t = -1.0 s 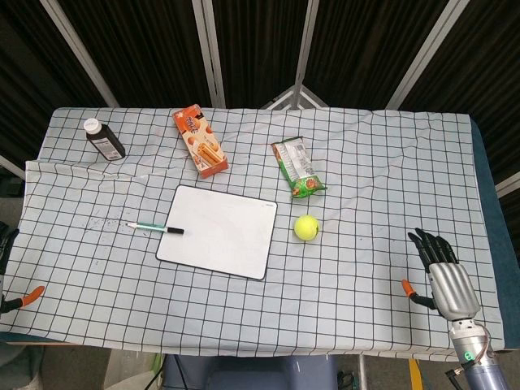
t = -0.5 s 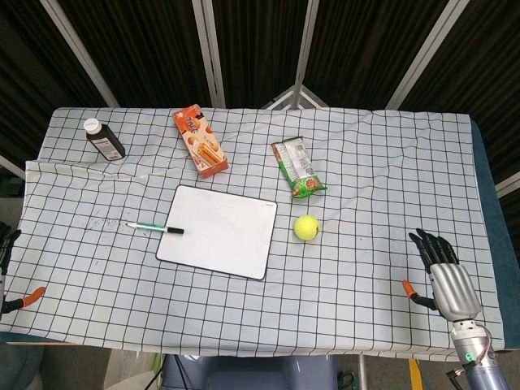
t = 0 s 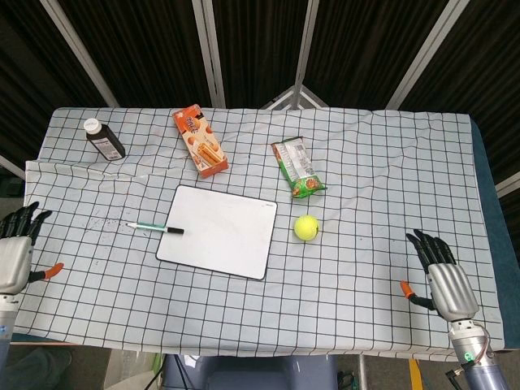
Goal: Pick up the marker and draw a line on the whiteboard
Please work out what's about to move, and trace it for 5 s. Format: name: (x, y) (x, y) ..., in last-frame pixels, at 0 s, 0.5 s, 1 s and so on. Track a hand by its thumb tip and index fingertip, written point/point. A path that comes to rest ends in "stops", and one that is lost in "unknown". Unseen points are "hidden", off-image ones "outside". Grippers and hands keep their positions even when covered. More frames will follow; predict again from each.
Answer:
green and white marker with black cap: (155, 228) (155, 228) (155, 228) (155, 228) (153, 227) (172, 207) (222, 213) (231, 215) (233, 216) (234, 220) (233, 220)
left robot hand: (63, 264)/(52, 211) (120, 236)/(120, 218) (153, 232)/(154, 218) (162, 234)/(165, 223) (161, 232)/(162, 225) (183, 210)/(182, 203) (227, 215)/(226, 209) (236, 217)/(235, 211) (237, 218)/(237, 212) (238, 221)/(238, 215) (238, 223)/(237, 216)

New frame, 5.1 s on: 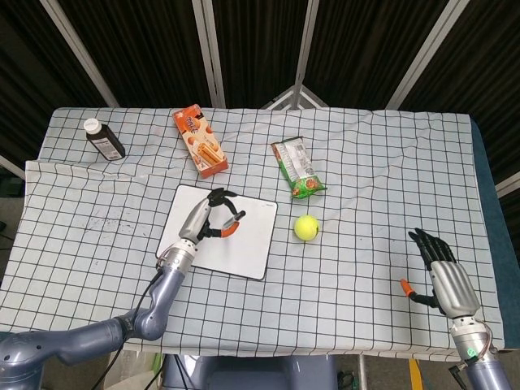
green and white marker with black cap: (233, 220) (232, 225) (231, 237) (228, 238) (226, 218) (232, 221) (234, 224) (231, 224) (209, 210) (181, 190) (156, 201)
left robot hand: (238, 223)/(236, 216) (236, 227)/(236, 221) (236, 240)/(234, 232) (233, 240)/(231, 233) (231, 221)/(229, 214) (237, 224)/(236, 217) (239, 227)/(237, 219) (236, 226)/(234, 219) (215, 213)/(213, 206) (187, 193)/(186, 185) (163, 205)/(163, 197)

